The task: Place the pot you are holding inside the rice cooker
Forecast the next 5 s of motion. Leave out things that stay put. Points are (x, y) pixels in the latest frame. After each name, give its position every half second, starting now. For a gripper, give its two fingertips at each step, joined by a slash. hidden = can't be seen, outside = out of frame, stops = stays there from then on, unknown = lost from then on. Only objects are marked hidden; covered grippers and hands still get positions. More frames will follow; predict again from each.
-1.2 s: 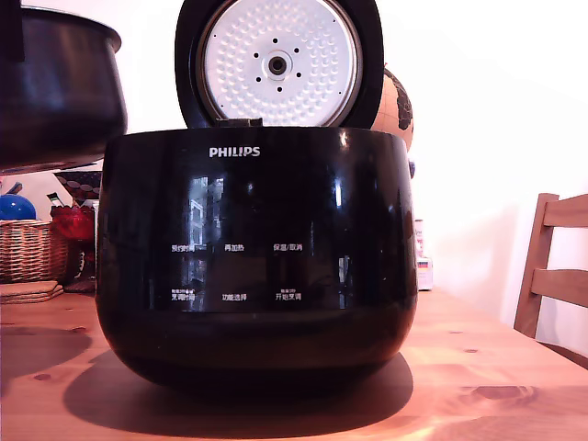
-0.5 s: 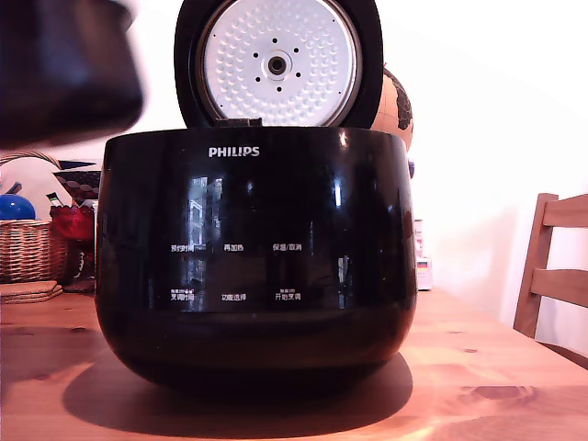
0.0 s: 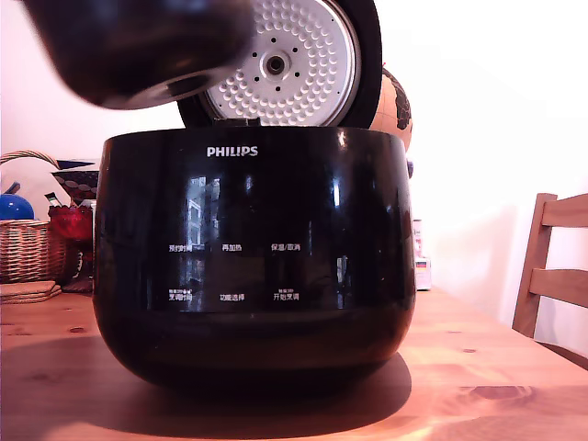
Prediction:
dark metal inner pot: (138, 24) (183, 38) (228, 51) (250, 74) (256, 105) (258, 135) (257, 147) (258, 154) (259, 164) (260, 174) (260, 187)
black robot gripper: (115, 0)/(122, 0) (154, 13)/(162, 11) (194, 26)/(201, 21) (208, 52)/(215, 47) (207, 91)/(214, 86) (209, 125)/(216, 119) (208, 136)/(216, 130) (209, 139)/(218, 133) (211, 140)/(221, 135) (209, 142)/(221, 136) (196, 135)/(211, 129)

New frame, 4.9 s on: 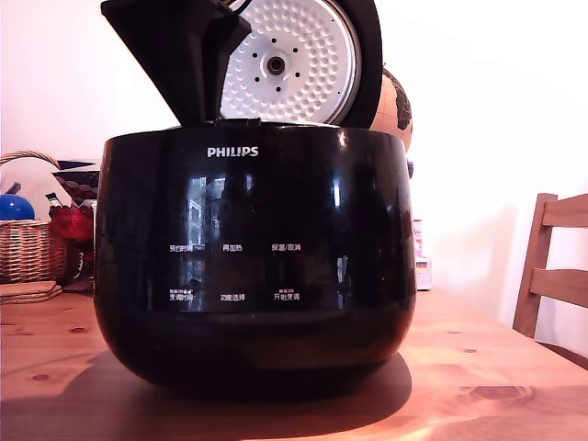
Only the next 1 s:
black robot gripper: (198, 143)/(213, 138) (188, 99)/(203, 96) (104, 87)/(109, 84)

